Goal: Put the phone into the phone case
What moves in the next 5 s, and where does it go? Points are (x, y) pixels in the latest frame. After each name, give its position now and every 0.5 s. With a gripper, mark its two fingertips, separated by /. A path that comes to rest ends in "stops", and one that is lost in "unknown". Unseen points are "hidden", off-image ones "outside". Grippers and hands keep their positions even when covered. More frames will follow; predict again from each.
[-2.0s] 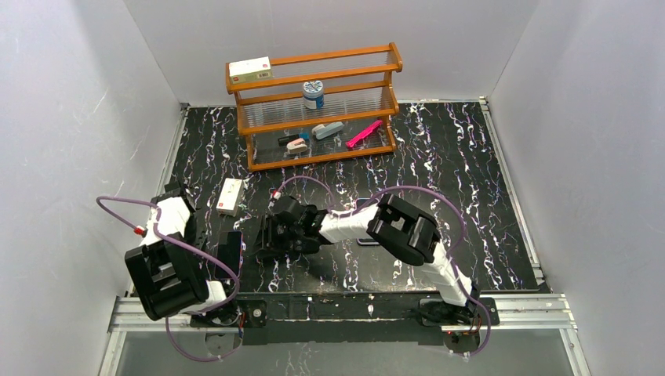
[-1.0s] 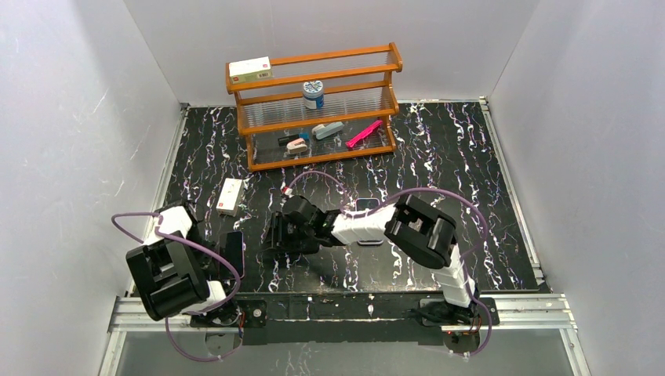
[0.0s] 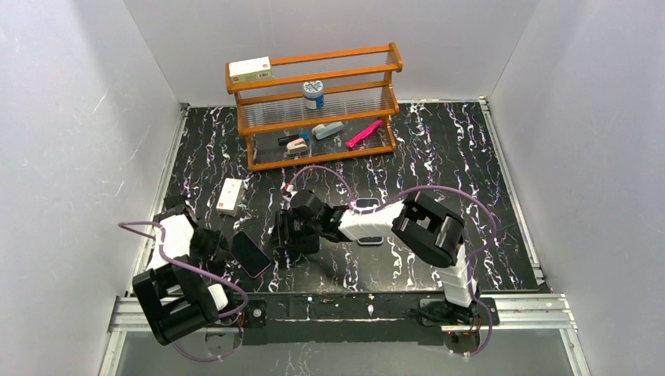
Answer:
dark phone with purple edge: (250, 254) (250, 254) (250, 254) (255, 245) (257, 241) (258, 241) (258, 241) (258, 241) (258, 241) (264, 244) (280, 237)
robot's left gripper: (224, 258)/(227, 252) (224, 253)/(225, 251) (231, 260)/(231, 259) (242, 257)/(242, 256) (230, 249)/(231, 247) (180, 245)/(194, 216) (182, 253)/(195, 225) (187, 248)/(200, 220) (190, 247)/(204, 220) (200, 244)/(214, 217) (209, 235)/(223, 208)
robot's right gripper: (267, 249)/(276, 249) (257, 251)/(267, 251) (249, 249)/(260, 248) (254, 238)/(265, 238) (250, 242)/(268, 233) (247, 246)/(265, 228) (246, 249)/(261, 229) (247, 250)/(261, 231) (247, 250)/(260, 232) (254, 252)/(268, 235) (269, 244)/(286, 230)

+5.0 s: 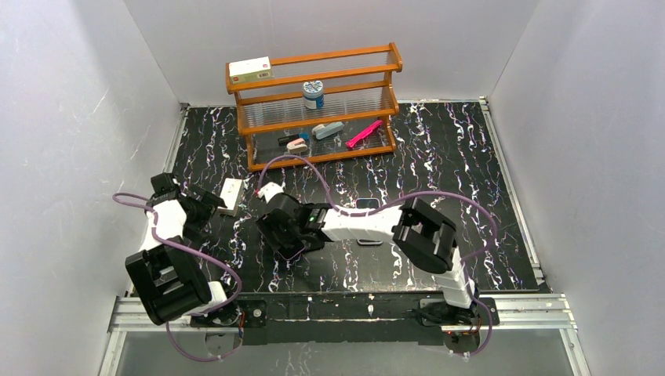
dark phone with purple edge: (282, 237) (295, 222) (306, 222) stops
robot's left gripper: (211, 234)/(224, 208) (222, 217)/(238, 194) (239, 205)/(253, 185) (248, 202)/(262, 184) (258, 204)/(274, 187) (278, 214)/(291, 203) (289, 224)/(297, 217) (292, 231)/(298, 226) stops
robot's right gripper: (270, 240)/(287, 227) (283, 219)/(303, 211) (293, 219)/(314, 215) (296, 222)/(317, 219) (292, 220)/(318, 216) (310, 219)/(325, 217) (320, 227)/(327, 226) (317, 230)/(323, 230) (316, 232)/(321, 232) (319, 231)/(325, 231) (321, 235)/(322, 235)

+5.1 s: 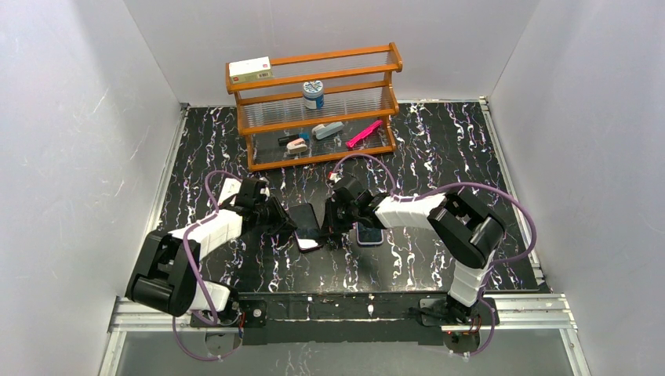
robot's right gripper: (321, 234)/(321, 234) (322, 229)/(325, 229) (313, 215)/(317, 215) (310, 217)/(312, 218) (316, 203)/(320, 203) (320, 214)/(325, 214) stops

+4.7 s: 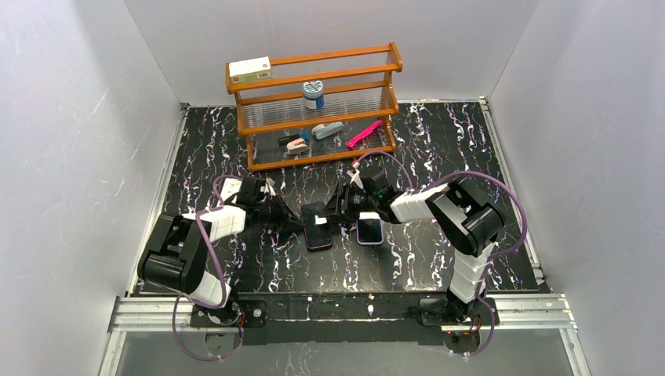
dark phone with purple edge: (317, 225) (315, 224) (314, 225) (315, 226) (322, 214) (332, 198) (331, 202) (331, 206) (329, 202) (328, 197) (329, 189)
black phone case: (317, 227) (316, 227) (315, 228) (316, 229) (323, 216) (332, 199) (331, 203) (331, 207) (329, 203) (328, 198) (329, 190)
robot's left gripper: (304, 225)/(305, 225) (303, 227)/(304, 226) (303, 227)/(303, 227) (304, 227)/(305, 226) (297, 213)/(311, 199) (306, 189)/(314, 179) (314, 181)/(316, 177) (317, 184)/(318, 182) (314, 188)/(317, 181) (315, 185)/(316, 184) (314, 191)/(318, 180)
robot's right gripper: (318, 216)/(327, 220) (318, 213)/(324, 217) (317, 213)/(323, 217) (316, 222)/(319, 224) (321, 216)/(322, 217) (335, 196)/(335, 196) (334, 200)/(333, 200) (334, 203)/(333, 204) (332, 197)/(332, 198) (332, 200)/(332, 200) (333, 184)/(333, 185)

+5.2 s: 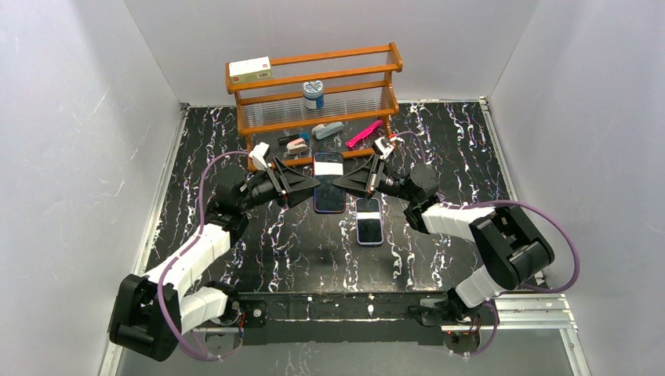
robot's left gripper: (317, 190)/(319, 182) (319, 189)/(320, 188) (316, 196)/(321, 186) (318, 192)/(319, 191) (313, 191)/(321, 182) (319, 174)/(321, 172) (310, 179)/(316, 175) (312, 191)/(319, 184) (316, 190)/(317, 188) (314, 189)/(322, 179) (321, 180)/(322, 178)
robot's right gripper: (333, 181)/(333, 182) (333, 187)/(333, 188) (335, 177)/(335, 177) (335, 177)/(335, 178) (334, 187)/(333, 188) (334, 195)/(333, 195) (329, 198)/(329, 198) (331, 182)/(332, 182) (330, 186)/(331, 187) (330, 190)/(330, 191) (330, 196)/(329, 199)

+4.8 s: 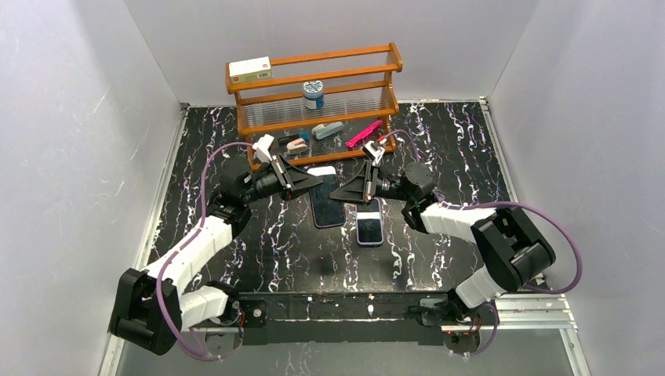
dark phone with purple edge: (326, 196) (326, 190) (325, 192) (324, 197) (325, 205) (331, 194) (333, 186) (334, 189) (333, 199) (325, 216) (314, 227)
black phone case: (326, 197) (326, 191) (325, 193) (324, 198) (325, 206) (331, 195) (333, 187) (334, 190) (333, 200) (325, 217) (314, 228)
robot's left gripper: (322, 180)/(322, 179) (320, 175)/(321, 174) (316, 177)/(317, 175) (320, 182)/(321, 181) (324, 192)/(324, 190) (319, 200)/(325, 191) (318, 204)/(322, 198) (318, 206)/(319, 205) (303, 213)/(318, 203) (280, 199)/(306, 196) (265, 199)/(293, 200)
robot's right gripper: (329, 195)/(329, 196) (334, 207)/(334, 212) (333, 213)/(333, 213) (336, 208)/(338, 214) (332, 200)/(332, 201) (339, 190)/(339, 190) (343, 181)/(343, 181) (344, 186)/(344, 186) (345, 195)/(345, 195) (331, 213)/(331, 213) (320, 220)/(322, 221)

